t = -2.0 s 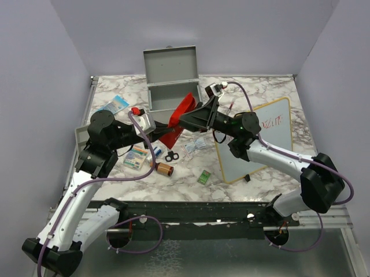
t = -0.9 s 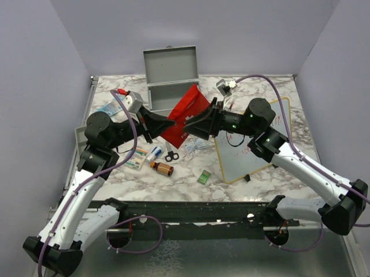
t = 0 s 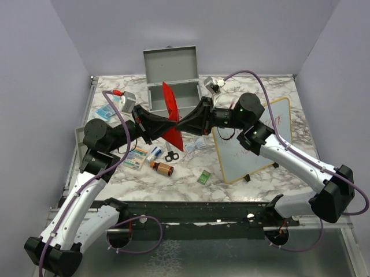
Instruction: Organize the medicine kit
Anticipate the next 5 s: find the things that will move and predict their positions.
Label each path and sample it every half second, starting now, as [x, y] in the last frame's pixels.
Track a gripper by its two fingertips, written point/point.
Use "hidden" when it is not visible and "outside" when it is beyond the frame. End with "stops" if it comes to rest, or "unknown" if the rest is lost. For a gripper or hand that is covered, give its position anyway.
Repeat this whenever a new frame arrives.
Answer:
red first aid pouch: [172, 119] [177, 120] [181, 122] [181, 123] [182, 123] [183, 128] [183, 134] [182, 129] [181, 125] [179, 125] [178, 126]
robot's left gripper: [176, 121]/[176, 121] [176, 121]/[176, 121] [177, 124]/[177, 124] [177, 124]/[177, 124] [177, 125]/[177, 125] [178, 133]/[178, 133] [178, 136]/[178, 136] [179, 133]/[179, 133] stops
robot's right gripper: [176, 128]/[176, 126] [176, 126]/[176, 126] [179, 125]/[179, 125] [180, 124]/[180, 124] [181, 125]/[181, 125] [190, 117]/[190, 117] [194, 124]/[196, 117] [190, 136]/[188, 126] [187, 132]/[183, 124] [184, 129]/[183, 125] [182, 123]/[182, 119]

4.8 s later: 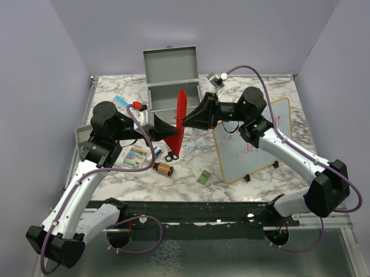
red first aid pouch: [177, 125] [178, 129] [179, 132] [175, 133] [176, 136] [177, 139] [175, 139] [176, 140] [181, 142] [182, 147] [182, 149]
robot's left gripper: [181, 131]/[181, 131] [181, 131]/[181, 131] [180, 134]/[180, 134] [180, 132]/[180, 132] [179, 134]/[179, 134] [179, 136]/[179, 136] [179, 137]/[179, 137] [179, 137]/[179, 137] [179, 140]/[179, 140] [179, 142]/[179, 142] [172, 132]/[175, 145]
robot's right gripper: [182, 123]/[182, 121] [183, 126]/[182, 119] [185, 130]/[186, 120] [179, 132]/[181, 125] [183, 123]/[183, 122] [184, 139]/[186, 127] [179, 142]/[180, 131] [179, 136]/[179, 136] [187, 143]/[191, 124] [178, 143]/[178, 125] [184, 140]/[184, 140]

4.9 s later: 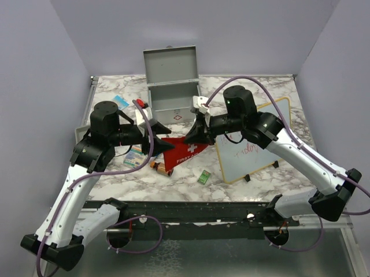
red first aid pouch: [183, 151] [180, 143] [178, 136] [181, 123] [184, 110] [184, 107] [183, 103] [181, 105] [176, 110] [172, 111] [167, 101]
robot's left gripper: [172, 133]/[175, 145] [171, 120]/[177, 137] [180, 125]/[181, 130] [178, 123]/[178, 123] [175, 107]/[175, 107] [176, 108]/[176, 108] [176, 109]/[176, 109] [176, 111]/[176, 111] [170, 112]/[170, 112] [167, 113]/[167, 113] [164, 97]/[164, 97]
robot's right gripper: [184, 140]/[184, 140] [186, 130]/[186, 130] [184, 128]/[184, 127] [193, 132]/[198, 116] [188, 136]/[191, 122] [179, 121]/[181, 109] [179, 112]/[180, 107] [178, 108]/[178, 108] [189, 103]/[189, 103] [200, 100]/[200, 100] [207, 108]/[218, 101]

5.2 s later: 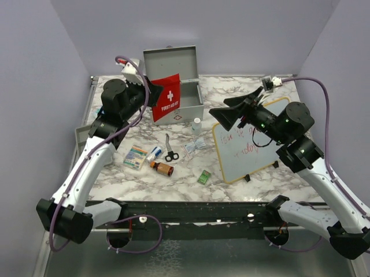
red first aid pouch: [165, 98] [158, 94] [170, 95] [183, 97] [176, 100] [171, 102] [171, 105] stops
robot's left gripper: [162, 86]/[162, 86] [154, 82]/[154, 82] [165, 85]/[165, 85] [177, 89]/[178, 88] [166, 87]/[173, 85] [158, 85]/[167, 84] [156, 100]/[165, 100] [142, 118]/[153, 119] [139, 145]/[149, 145] [147, 151]/[156, 152] [149, 151]/[158, 151]
robot's right gripper: [211, 109]/[224, 100] [214, 111]/[228, 104] [213, 110]/[227, 104] [209, 109]/[225, 105] [210, 105]/[226, 102] [211, 105]/[227, 102] [213, 110]/[229, 106] [217, 115]/[234, 111] [218, 118]/[235, 115] stops

